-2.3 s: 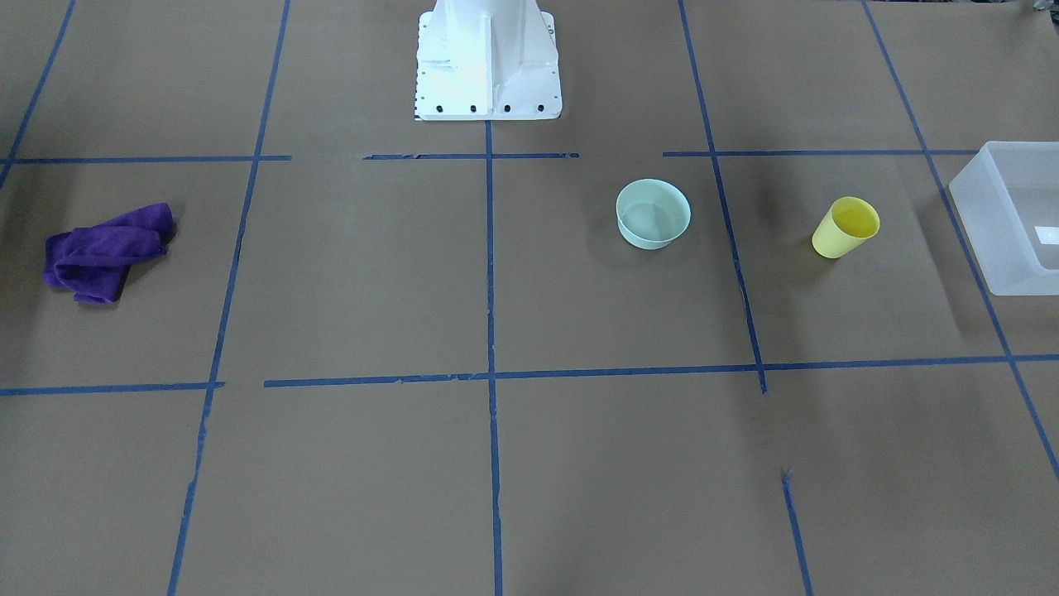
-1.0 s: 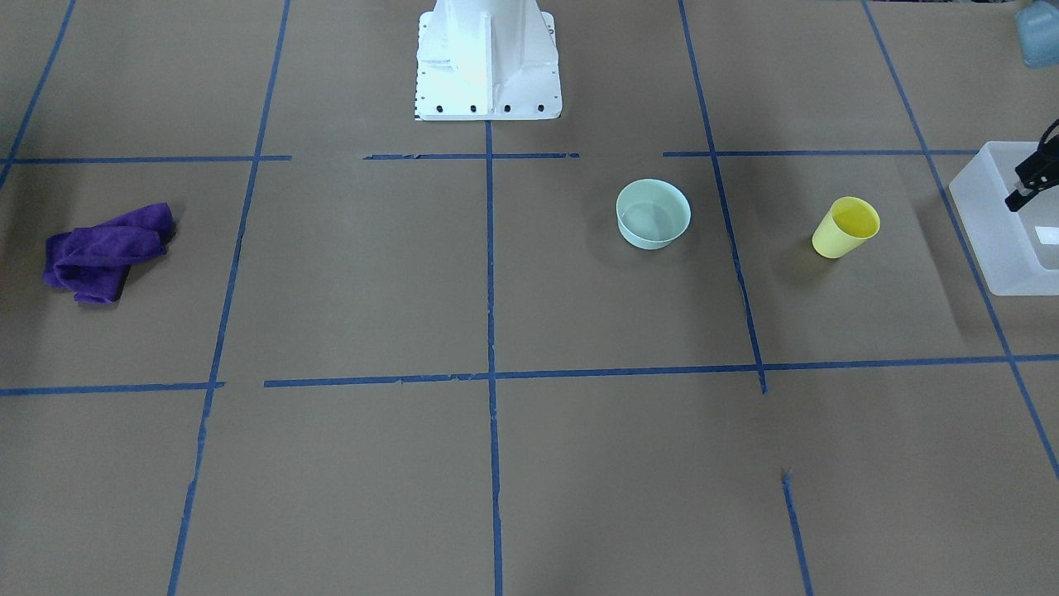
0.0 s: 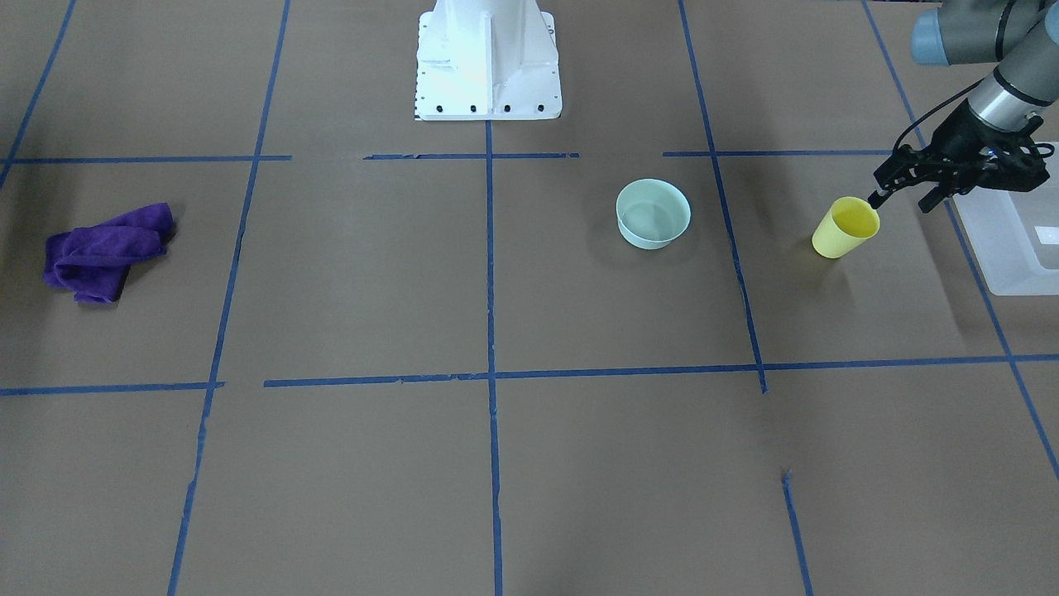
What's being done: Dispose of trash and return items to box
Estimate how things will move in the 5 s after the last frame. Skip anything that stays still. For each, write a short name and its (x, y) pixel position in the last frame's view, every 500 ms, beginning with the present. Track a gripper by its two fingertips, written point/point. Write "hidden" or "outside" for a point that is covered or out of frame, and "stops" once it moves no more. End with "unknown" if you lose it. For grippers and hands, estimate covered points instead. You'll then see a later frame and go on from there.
yellow cup: (846, 227) (846, 227) (846, 227) (843, 228) (849, 225) (869, 218) (927, 226) (1001, 243) hidden hidden hidden
robot's left gripper: (919, 209)/(872, 205) (903, 217)/(859, 215) (890, 220)/(853, 217) (875, 226)/(855, 225) (861, 226)/(859, 226) (882, 215)/(881, 215) (949, 226)/(947, 226) (1052, 246)/(1049, 246) outside outside outside
robot's right gripper: outside outside outside outside outside outside outside (34, 238)/outside (75, 253)/(12, 257) (96, 261)/(35, 266) (103, 264)/(56, 268)

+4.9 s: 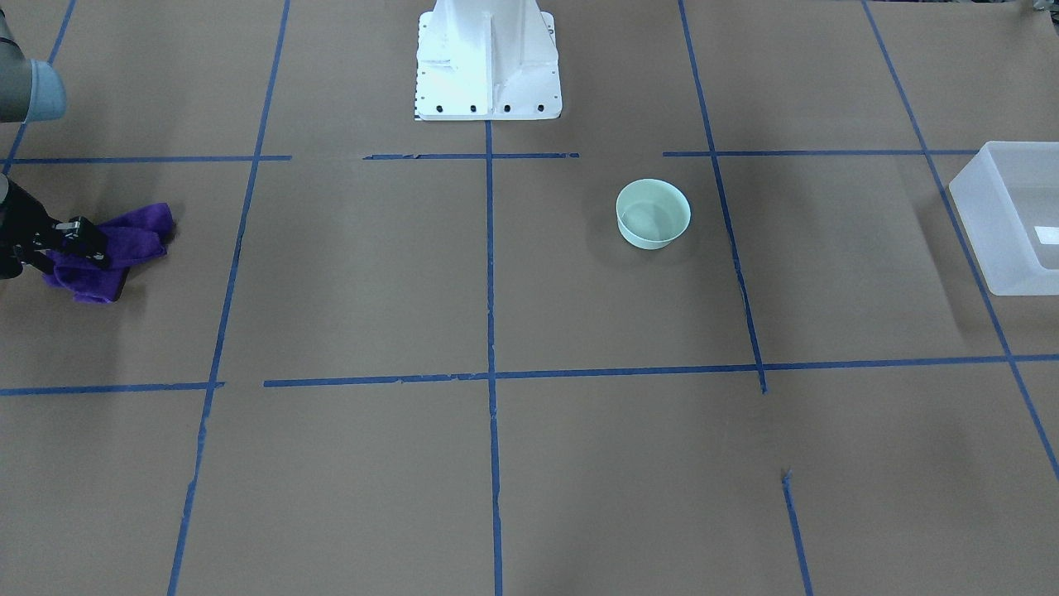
yellow cup: hidden hidden hidden hidden (1042, 204) (1036, 209) (1030, 215) stops
purple cloth: (106, 252) (103, 252) (100, 253) (77, 253) (49, 253) (43, 262) (39, 272) (36, 278) hidden hidden hidden
robot's left gripper: outside outside outside outside outside (1057, 209)/(1056, 208) outside/(1046, 212) outside/(1053, 204) outside (999, 228)/(945, 225) (870, 234)/(824, 230)
robot's right gripper: (105, 262)/(50, 267) (89, 266)/(83, 267) (69, 240)/(65, 240) (32, 209)/(28, 209) outside outside outside outside outside outside outside

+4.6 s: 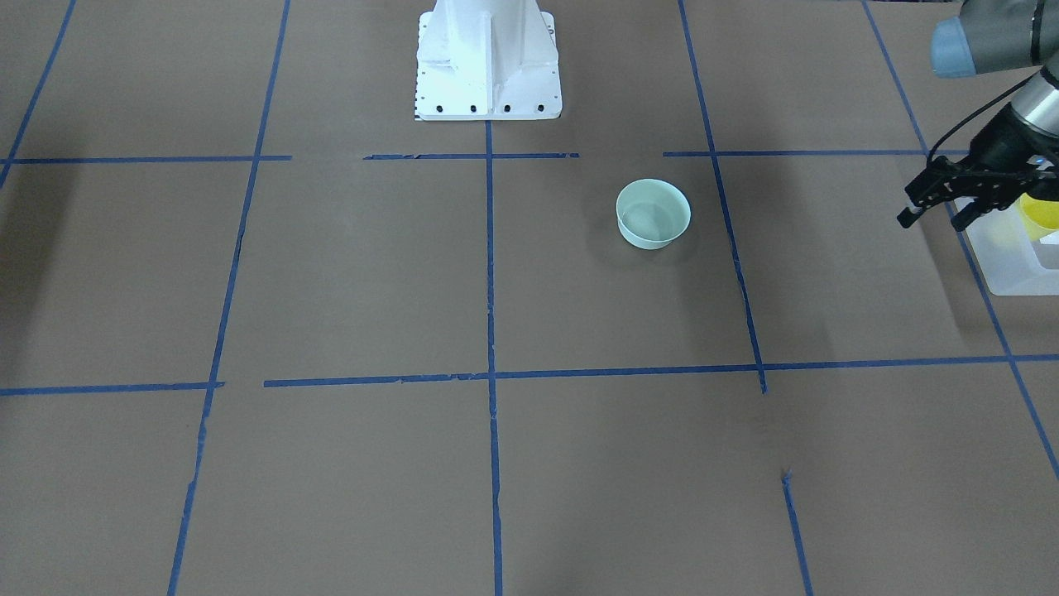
pale green bowl: (652, 214) (652, 214) (652, 214) (652, 214) (650, 213) (639, 209) (661, 209) (778, 219) (895, 229) hidden hidden
robot's left gripper: (956, 228)/(905, 225) (837, 237)/(792, 234) (771, 233)/(727, 230) (723, 220)/(679, 218) (702, 210)/(659, 213) (670, 213)/(662, 214) (668, 195)/(667, 195) (726, 198)/(724, 198) (898, 219)/(896, 219) outside outside

